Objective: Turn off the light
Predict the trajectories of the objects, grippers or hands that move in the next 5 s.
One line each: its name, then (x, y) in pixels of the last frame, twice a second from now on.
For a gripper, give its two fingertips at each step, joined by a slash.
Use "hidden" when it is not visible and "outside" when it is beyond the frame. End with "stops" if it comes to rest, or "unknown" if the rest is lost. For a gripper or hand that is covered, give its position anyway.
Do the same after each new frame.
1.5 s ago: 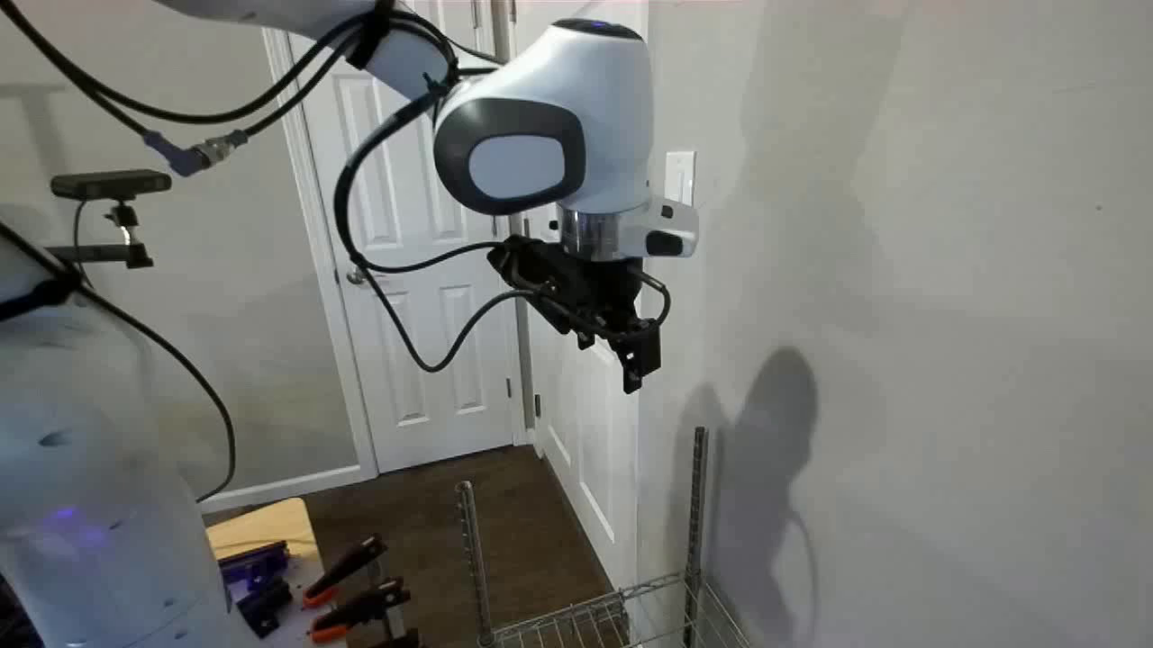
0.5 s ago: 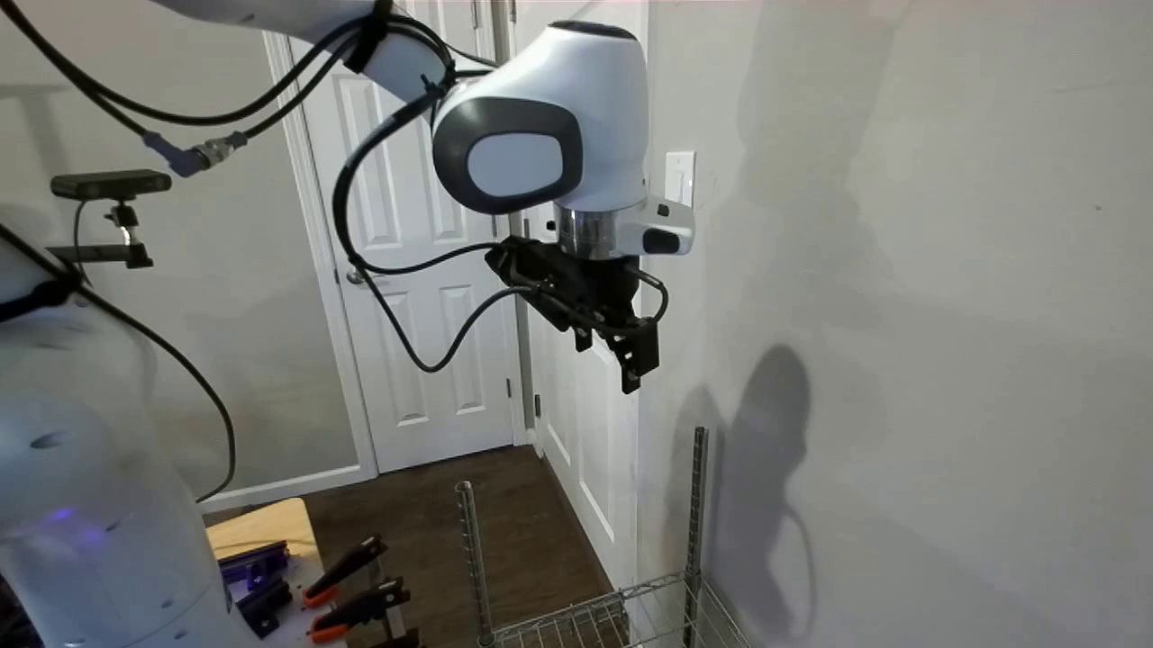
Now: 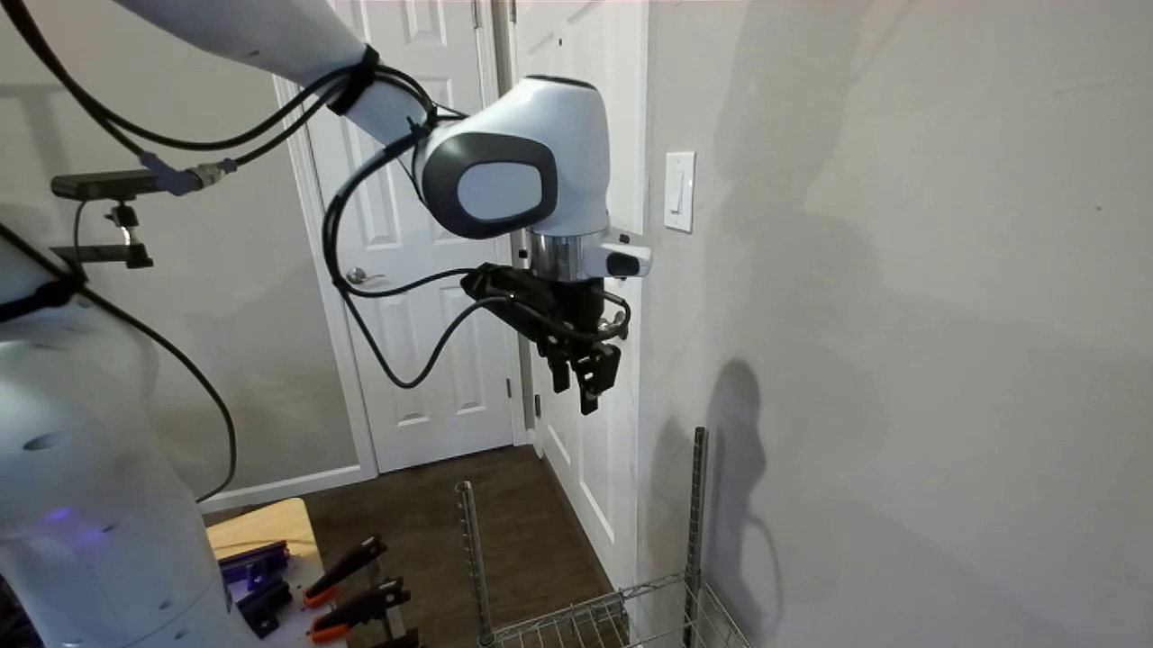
gripper: (588, 411)/(562, 391) (582, 397)/(577, 395) (598, 386)/(596, 385) (619, 348)/(617, 348) (622, 309)/(620, 309) (617, 275)/(615, 275) (617, 242)/(616, 243) (617, 217)/(615, 217) (639, 191)/(637, 191) (659, 198)/(657, 198) (655, 207)/(654, 207)

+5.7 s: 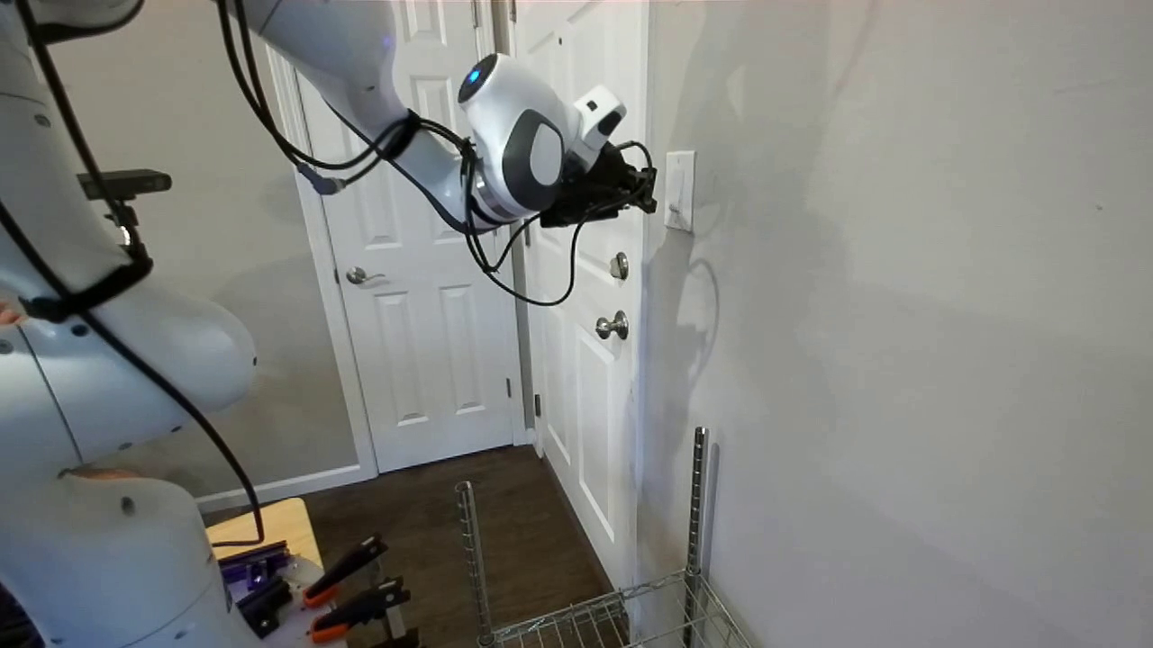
gripper: (653, 208)/(651, 208) (655, 210)/(654, 210) (668, 219)/(666, 219) (667, 227)/(665, 227) (690, 288)/(688, 288) (651, 335)/(650, 334) (624, 343)/(623, 342) (608, 312)/(607, 312) (633, 269)/(632, 269) (645, 228)/(643, 228) (653, 217)/(652, 218)

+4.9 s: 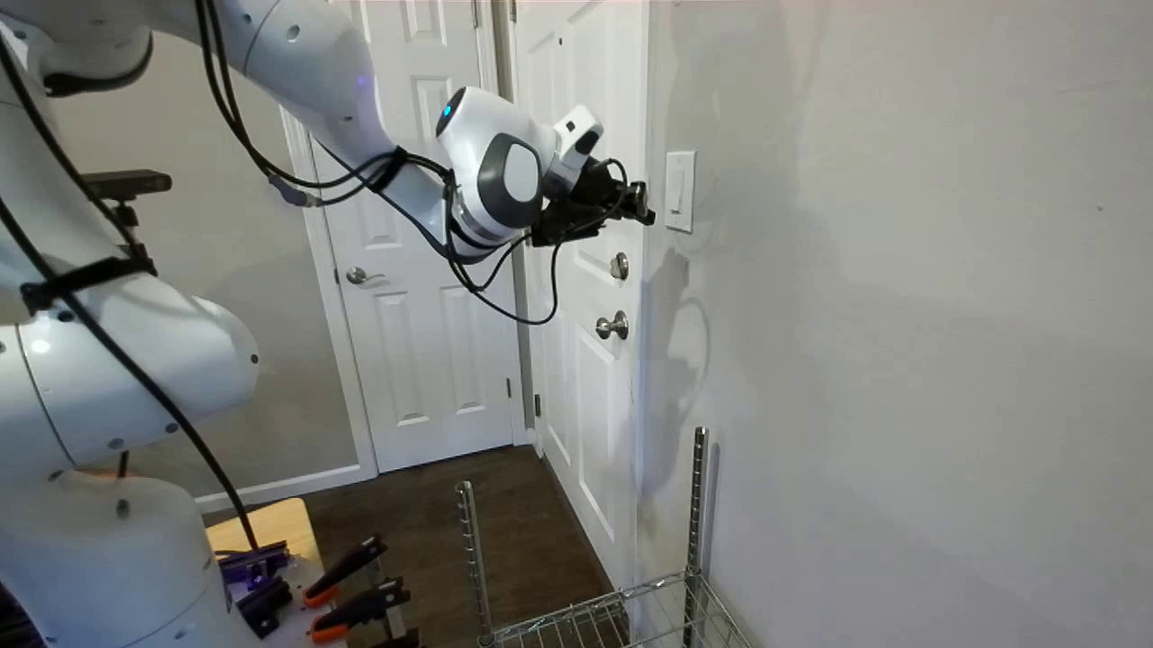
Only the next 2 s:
gripper: (651, 220)/(650, 220) (666, 203)/(664, 203) (675, 203)/(673, 204) (671, 241)/(670, 241) (625, 331)/(625, 330)

